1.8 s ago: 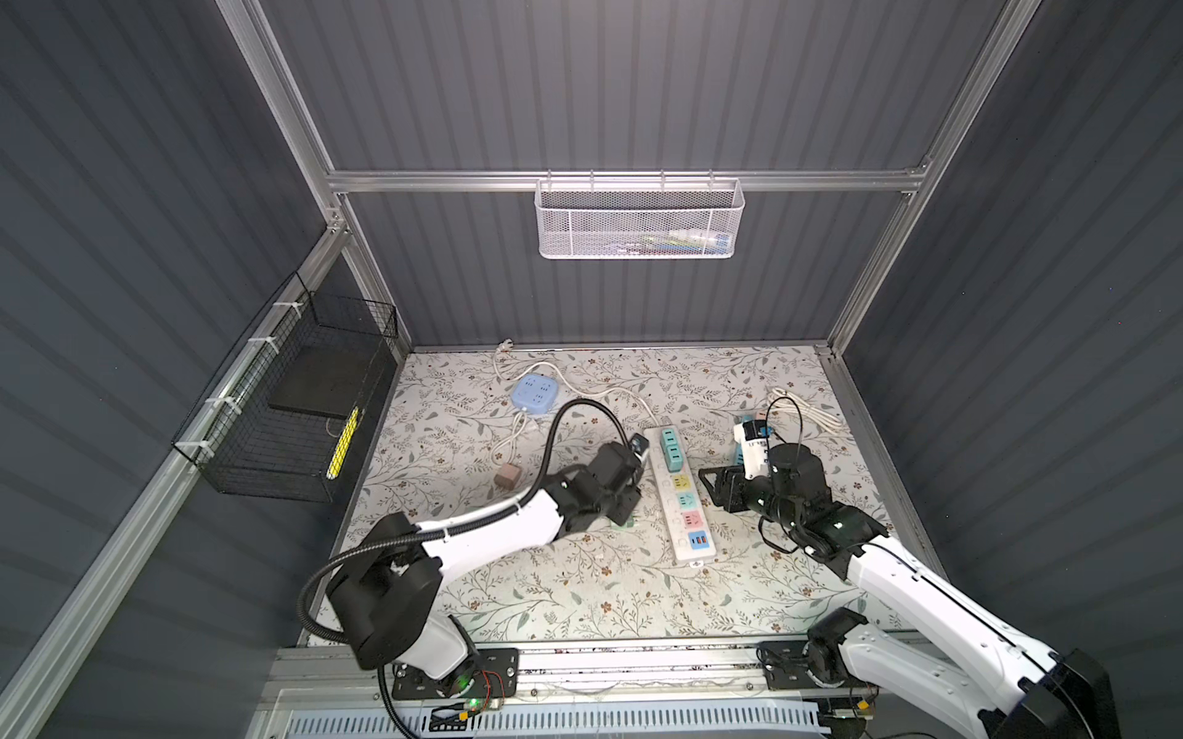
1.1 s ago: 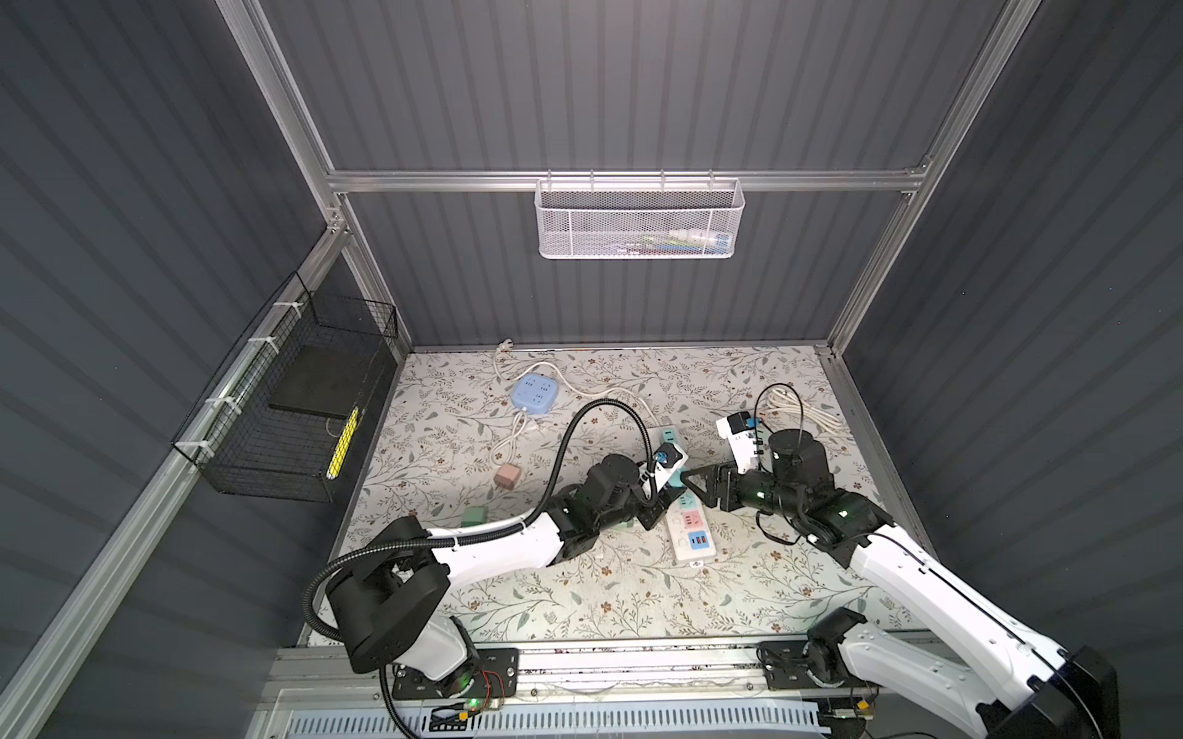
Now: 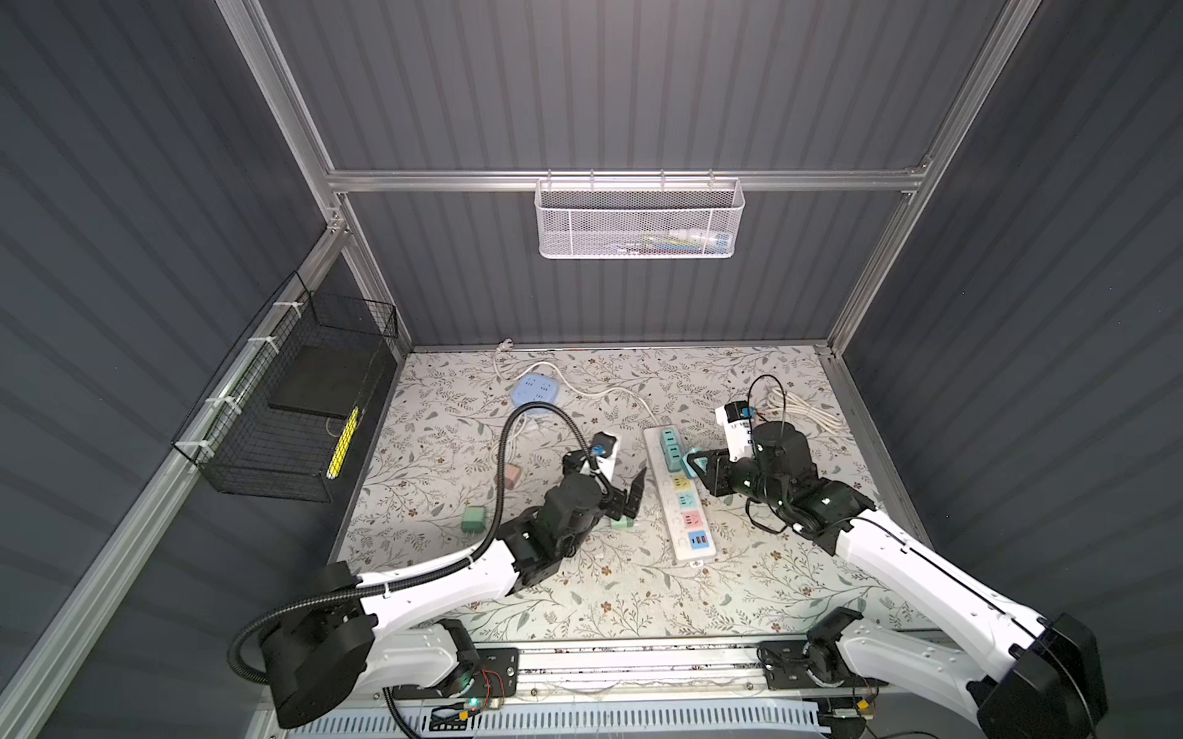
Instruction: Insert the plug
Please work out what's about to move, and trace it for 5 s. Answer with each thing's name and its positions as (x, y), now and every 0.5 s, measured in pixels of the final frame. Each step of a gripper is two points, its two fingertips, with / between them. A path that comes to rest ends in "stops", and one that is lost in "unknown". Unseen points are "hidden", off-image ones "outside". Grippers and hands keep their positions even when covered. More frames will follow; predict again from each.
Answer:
teal plug: (697, 464) (691, 476) (686, 481) (683, 481) (680, 479) hidden hidden hidden (678, 480) (678, 480) hidden
robot's left gripper: (598, 449)/(645, 470) (525, 487)/(572, 473) (515, 487)/(561, 469) (513, 486)/(558, 468) (511, 489)/(557, 471) (510, 490)/(555, 472) (508, 493)/(553, 475) (505, 490)/(551, 472) (516, 479)/(562, 463) stops
robot's right gripper: (688, 460)/(699, 458) (688, 479)/(700, 477) (683, 475)/(695, 473) (678, 472)/(690, 470) (674, 471)/(686, 469) (671, 475)/(683, 473) (669, 474)/(682, 472) (656, 461)/(686, 456) (674, 447)/(709, 444) (677, 467)/(710, 465) (669, 457)/(700, 454)

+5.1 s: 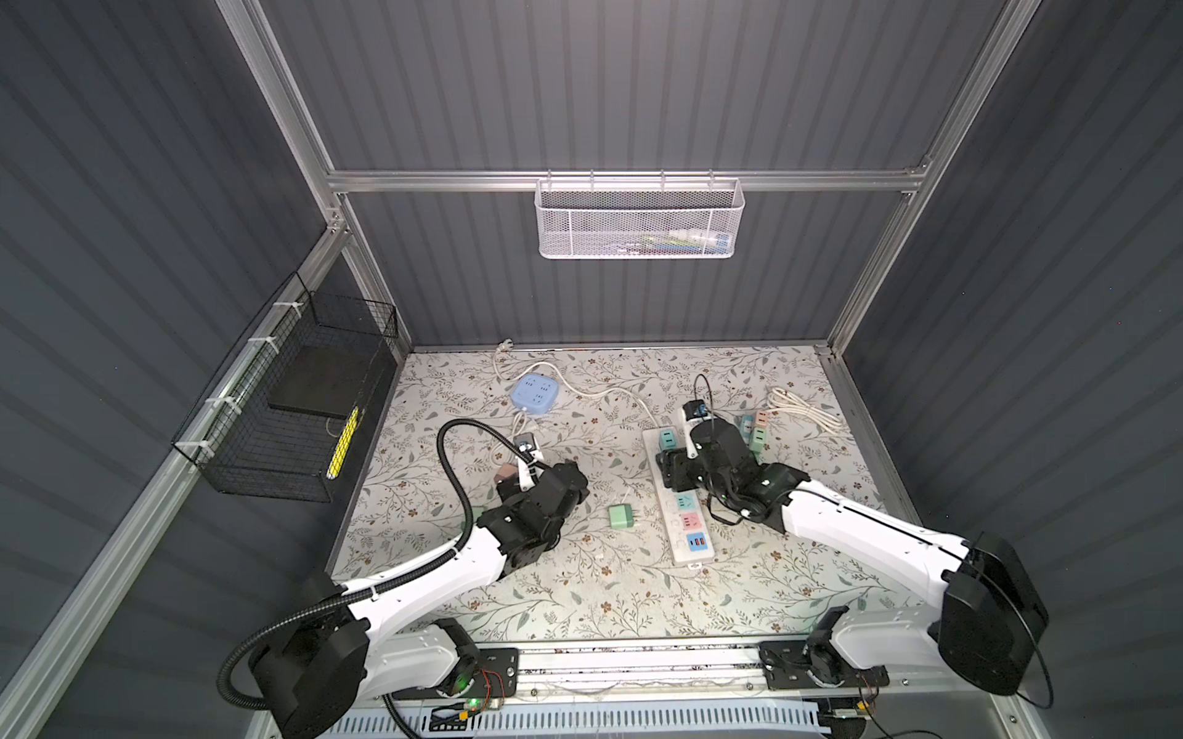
green plug: (621, 515) (621, 515) hidden (594, 526) (597, 523) hidden hidden (588, 521) hidden hidden hidden
robot's left gripper: (518, 475)/(566, 463) (495, 472)/(544, 455) (495, 474)/(544, 458) (496, 476)/(545, 460) (493, 484)/(543, 469) (481, 480)/(532, 462) (497, 484)/(547, 471) (561, 489)/(595, 496) (574, 521)/(601, 532) (581, 516)/(598, 523) (625, 490)/(642, 501)
robot's right gripper: (657, 458)/(687, 453) (597, 491)/(627, 482) (598, 523)/(628, 517) (576, 535)/(603, 533) (587, 509)/(619, 507) (563, 537)/(597, 536) (576, 526)/(609, 522) (660, 487)/(702, 483) (699, 480)/(741, 482) (699, 484)/(741, 486) (709, 476)/(750, 481)

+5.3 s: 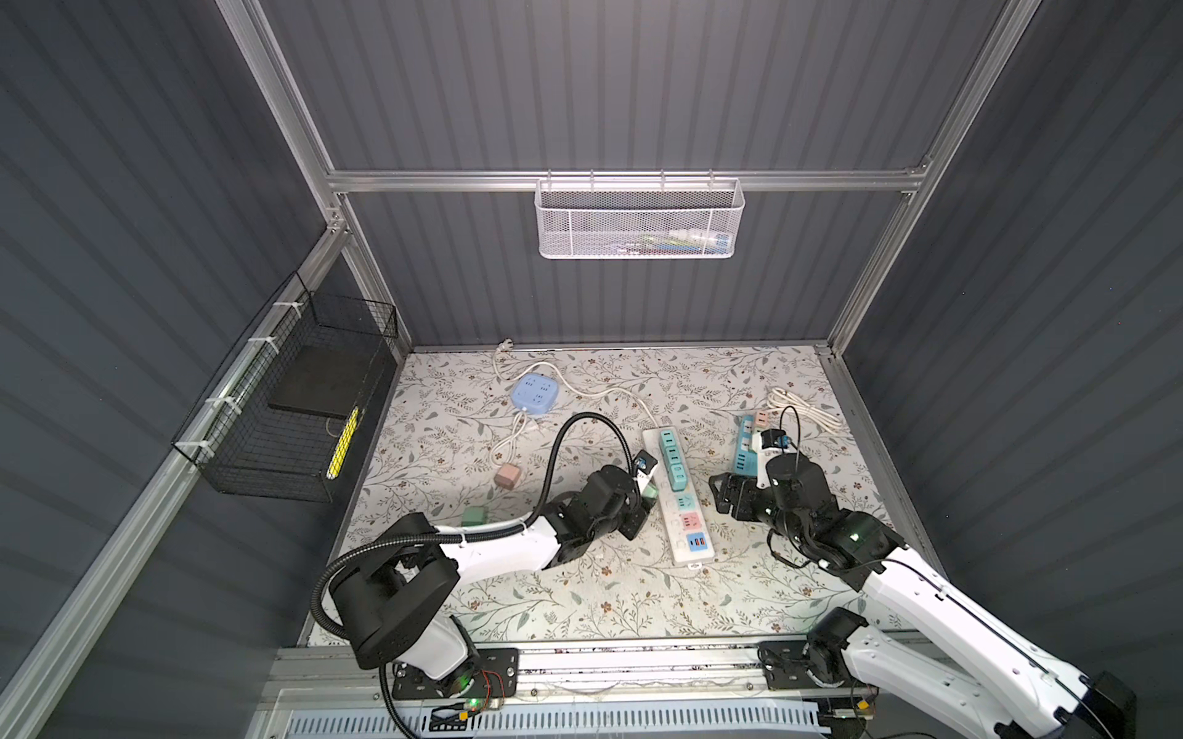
green plug: (649, 493) (665, 484) (671, 486) (685, 476) (689, 484) hidden hidden hidden hidden (678, 491) (678, 491)
robot's left gripper: (640, 489)/(655, 502) (659, 480)/(674, 495) (661, 483)/(675, 499) (654, 472)/(680, 500) (539, 472)/(588, 468) (515, 488)/(559, 469) (513, 491)/(557, 471) (511, 490)/(555, 470) (512, 490)/(556, 470) (511, 476)/(556, 458) (493, 473)/(536, 452)
robot's right gripper: (710, 480)/(748, 485) (672, 480)/(698, 481) (657, 484)/(668, 484) (668, 476)/(677, 476) (692, 483)/(705, 482) (684, 490)/(697, 488) (679, 491)/(692, 490) (675, 494)/(688, 492) (664, 504)/(694, 500) (671, 465)/(704, 463) (676, 484)/(709, 482)

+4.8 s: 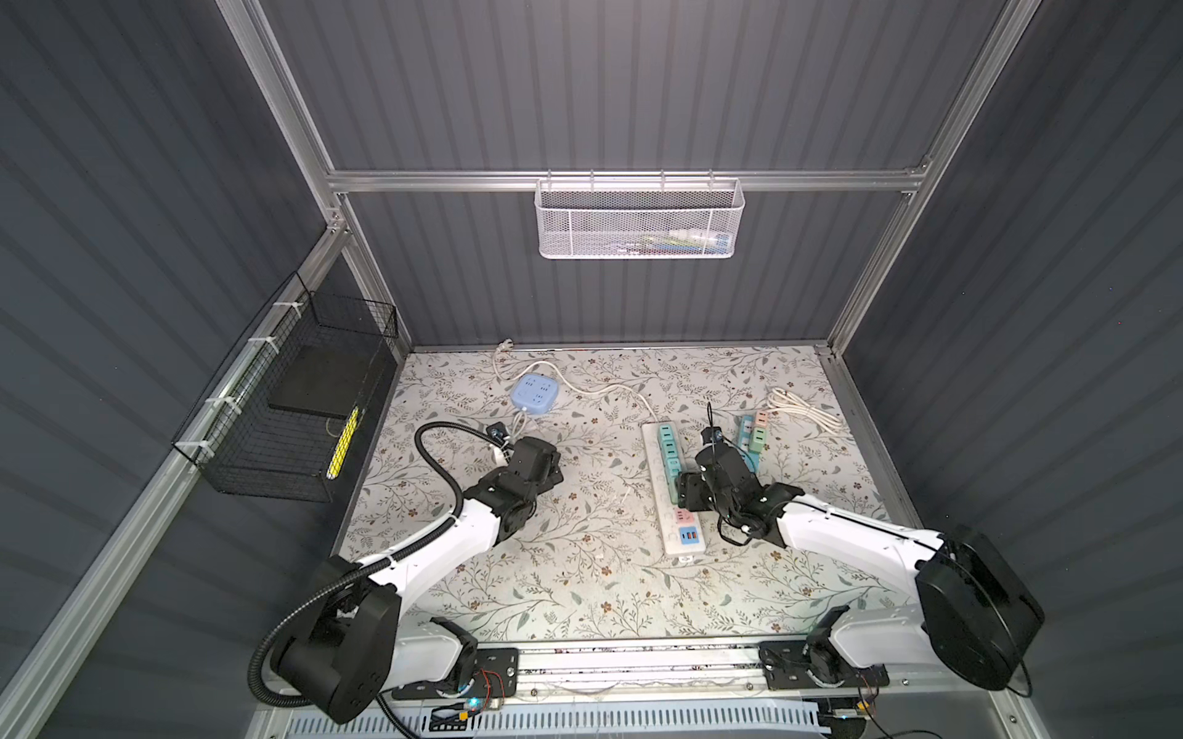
robot's left gripper: (502, 478)/(545, 458) (483, 466)/(524, 448) (506, 470)/(540, 461) (528, 477)/(562, 472) (530, 468)/(556, 465) (548, 478)/(566, 478) (584, 506)/(610, 516) (577, 516)/(606, 530) (580, 514)/(605, 525) (587, 514)/(604, 522) (631, 497)/(647, 510)
robot's right gripper: (676, 483)/(709, 481) (683, 471)/(722, 469) (694, 471)/(735, 468) (694, 476)/(735, 472) (693, 479)/(733, 474) (694, 478)/(732, 474) (702, 481)/(741, 478) (707, 474)/(751, 474) (706, 476)/(745, 475) (706, 477)/(744, 475) (698, 482)/(725, 479)

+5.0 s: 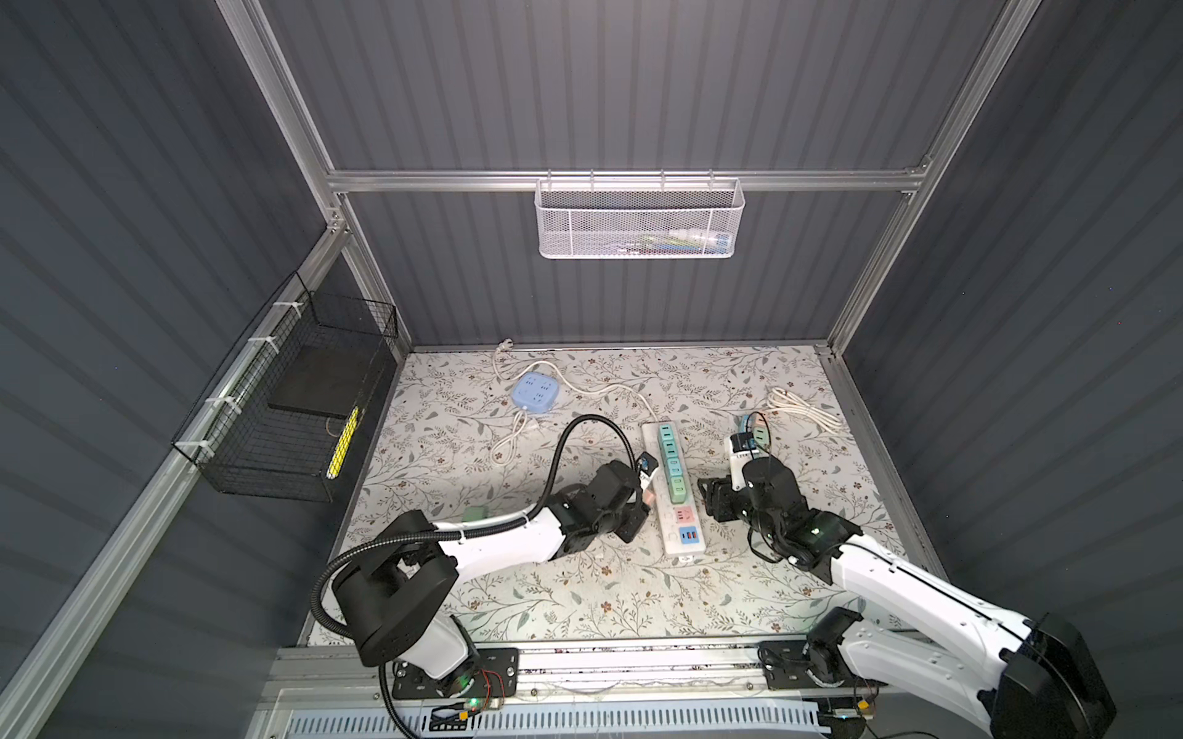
pink plug: (647, 497) (662, 491) (667, 491) (667, 485) (677, 488) (697, 506) hidden hidden hidden hidden hidden
white power strip: (673, 488) (673, 488) (673, 488) (673, 488) (673, 488) (673, 488) (673, 488) (673, 488) (670, 478) (673, 453) (677, 429)
robot's left gripper: (631, 497)/(647, 510) (652, 485)/(666, 501) (653, 482)/(668, 498) (652, 480)/(669, 499) (596, 460)/(639, 482) (531, 486)/(578, 474) (532, 485)/(577, 471) (529, 484)/(574, 469) (527, 485)/(571, 470) (525, 485)/(569, 470) (510, 485)/(556, 468)
robot's right gripper: (698, 482)/(725, 479) (675, 481)/(691, 477) (657, 487)/(672, 483) (653, 486)/(662, 485) (678, 479)/(688, 477) (694, 513)/(706, 511) (685, 508)/(698, 507) (680, 510)/(693, 509) (673, 510)/(686, 509) (668, 490)/(681, 490) (673, 449)/(686, 449)

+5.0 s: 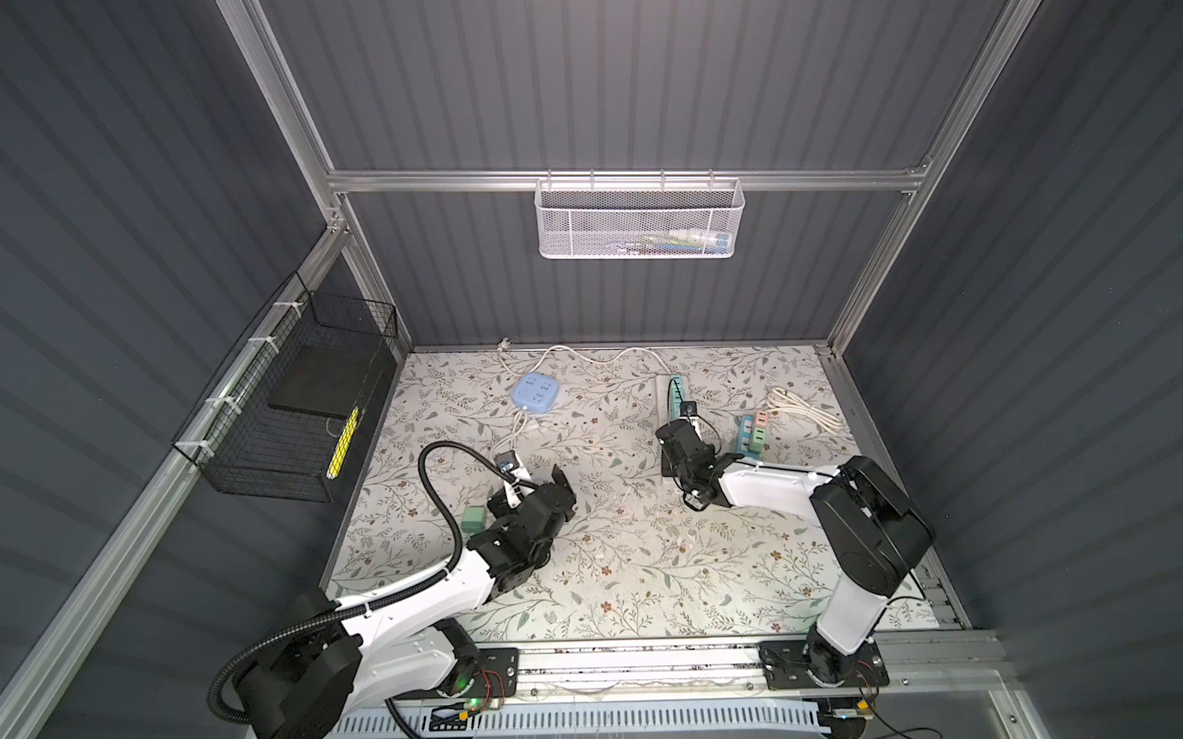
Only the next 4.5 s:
robot's left gripper: (511, 485)/(556, 468) (503, 487)/(549, 469) (503, 488)/(549, 469) (504, 488)/(550, 470) (508, 484)/(554, 467) (510, 472)/(557, 456) (489, 422)/(533, 401) (504, 398)/(539, 389) (510, 401)/(530, 399) (513, 417)/(535, 413)
robot's right gripper: (673, 449)/(686, 449) (665, 434)/(693, 432) (676, 436)/(703, 434) (673, 441)/(708, 440) (660, 472)/(703, 470) (666, 473)/(707, 473) (670, 449)/(714, 447) (684, 455)/(728, 453) stops

